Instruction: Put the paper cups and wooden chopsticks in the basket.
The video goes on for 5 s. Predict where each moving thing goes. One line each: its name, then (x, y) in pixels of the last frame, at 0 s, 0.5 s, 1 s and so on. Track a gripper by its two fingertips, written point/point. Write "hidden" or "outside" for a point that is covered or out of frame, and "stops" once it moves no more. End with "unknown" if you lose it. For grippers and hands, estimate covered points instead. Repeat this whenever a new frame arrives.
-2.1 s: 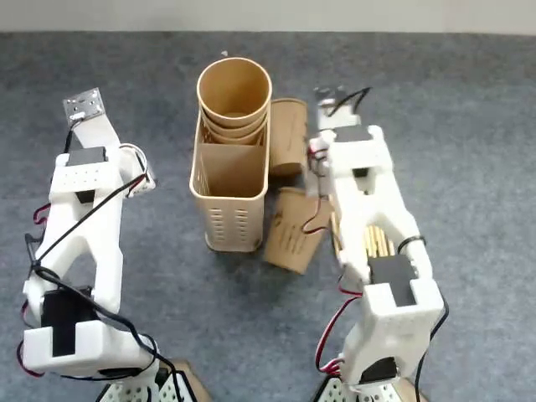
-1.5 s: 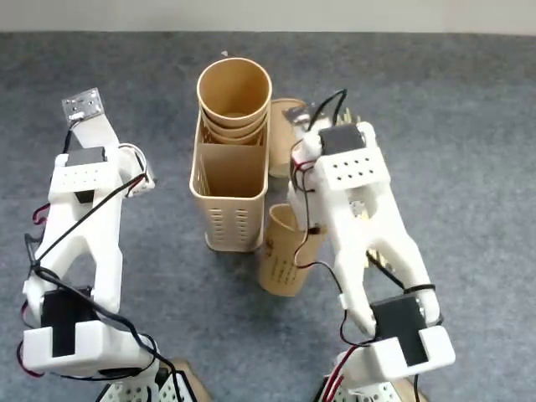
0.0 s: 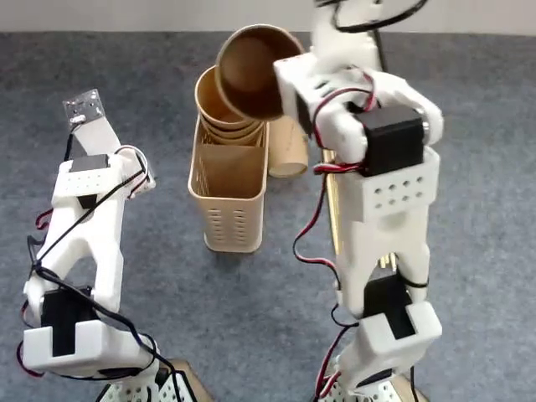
brown paper cup: (261, 80) (250, 96) (246, 101) (240, 93) (231, 93) (233, 108) (227, 109) (221, 88) (226, 79) (232, 89) (235, 100)
right gripper: (293, 84)/(301, 82) (274, 97)/(282, 95) (257, 101)/(266, 98) (244, 92)/(252, 89) (234, 84)/(243, 81) (234, 89)/(243, 86) (233, 94)/(242, 91) (231, 78)/(239, 75) (235, 75)/(244, 72) (242, 82)/(256, 78) (247, 82)/(269, 76)

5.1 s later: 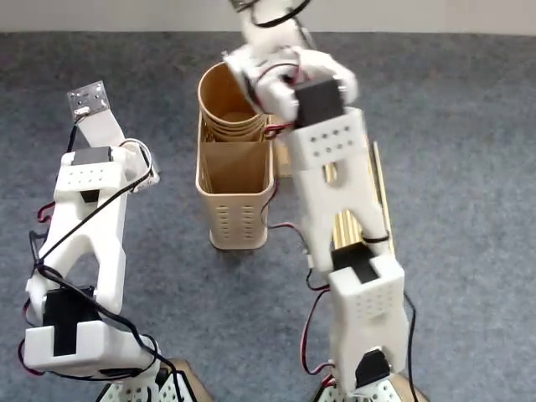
wooden chopstick: (384, 206) (384, 206) (384, 206) hidden hidden (384, 206) hidden hidden hidden (396, 192) (400, 179)
wooden chopstick: (374, 198) (374, 198) (374, 198) (374, 198) (374, 198) (374, 198) (374, 198) (374, 198) (377, 197) (390, 192) (395, 179)
left gripper: (122, 173)/(136, 169) (123, 173)/(137, 170) (124, 174)/(137, 171) (124, 174)/(137, 171) (124, 174)/(137, 171) (97, 157)/(111, 153) (113, 176)/(126, 172) (126, 191)/(139, 188) stops
right gripper: (248, 82)/(271, 75) (297, 111)/(322, 108) (336, 134)/(361, 135) (330, 131)/(356, 138) (328, 147)/(352, 154) (448, 134)/(471, 146) (403, 166)/(428, 170) (367, 193)/(394, 191) (372, 200)/(394, 196) (388, 193)/(396, 191) (392, 177)/(400, 176)

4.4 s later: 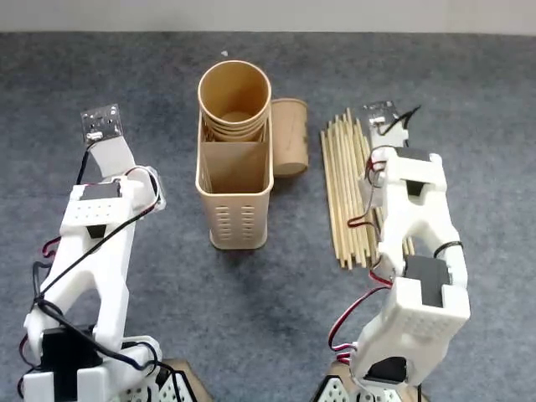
wooden chopstick: (395, 194) (399, 181) (403, 169) (392, 127) (344, 69) (310, 69) (332, 94) (299, 99) (230, 98) (220, 138) (207, 168)
wooden chopstick: (389, 194) (394, 181) (399, 169) (391, 127) (345, 69) (312, 69) (334, 94) (301, 99) (246, 95) (257, 135) (247, 169)
right gripper: (387, 196)/(395, 194) (391, 180)/(399, 179) (396, 164)/(404, 163) (387, 123)/(394, 123) (339, 63)/(348, 63) (302, 64)/(313, 63) (319, 112)/(334, 112) (287, 123)/(303, 122) (228, 109)/(253, 101) (280, 133)/(321, 119) (351, 148)/(388, 142)

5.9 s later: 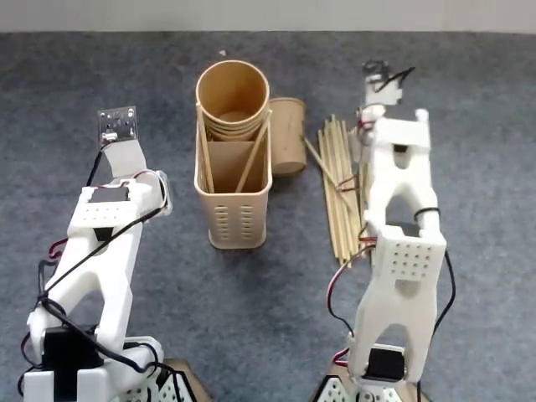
small bunch of wooden chopsticks: (373, 189) (382, 182) (392, 176) (384, 119) (331, 73) (245, 54) (240, 92) (254, 186) stops
right gripper: (362, 176)/(392, 176) (373, 168)/(394, 169) (385, 161)/(397, 161) (377, 110)/(386, 110) (323, 46)/(334, 46) (233, 0)/(246, 0) (218, 5)/(241, 0) (271, 5)/(303, 0) (314, 85)/(344, 81) (357, 164)/(384, 161) (364, 181)/(379, 179)

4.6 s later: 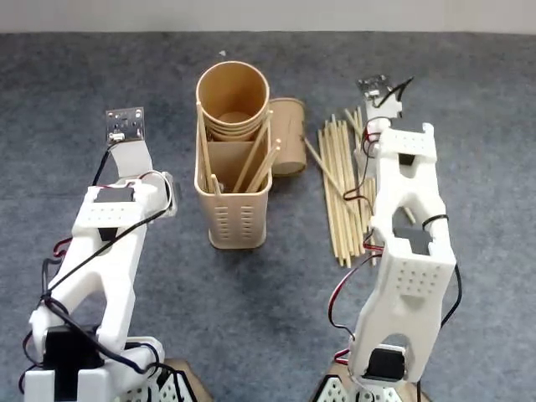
small bunch of wooden chopsticks: (366, 184) (369, 180) (370, 143) (368, 75) (253, 50) (245, 75) (249, 137) (249, 170) stops
small bunch of wooden chopsticks: (353, 191) (353, 191) (355, 187) (358, 180) stops
right gripper: (365, 180)/(392, 178) (364, 181)/(375, 179) (364, 136)/(375, 134) (363, 55)/(374, 54) (238, 2)/(255, 3) (228, 34)/(251, 26) (268, 52)/(290, 40) (328, 107)/(352, 103) (354, 160)/(380, 160) (355, 173)/(375, 173) (355, 176)/(365, 176)

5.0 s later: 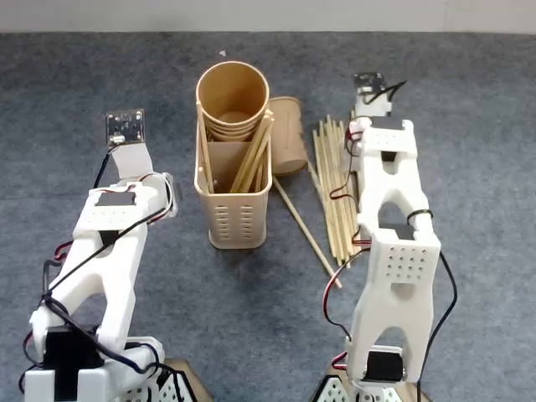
small bunch of wooden chopsticks: (360, 178) (322, 134) (284, 90) (241, 55) (223, 45) (215, 40) (204, 98) (212, 157) (214, 168) stops
right gripper: (355, 176)/(365, 176) (314, 120)/(326, 118) (273, 63)/(286, 61) (228, 19)/(242, 15) (205, 8)/(224, 6) (197, 0)/(214, 0) (189, 0)/(220, 0) (322, 25)/(356, 21) (342, 143)/(370, 141) (344, 129)/(366, 127) (351, 77)/(367, 75)

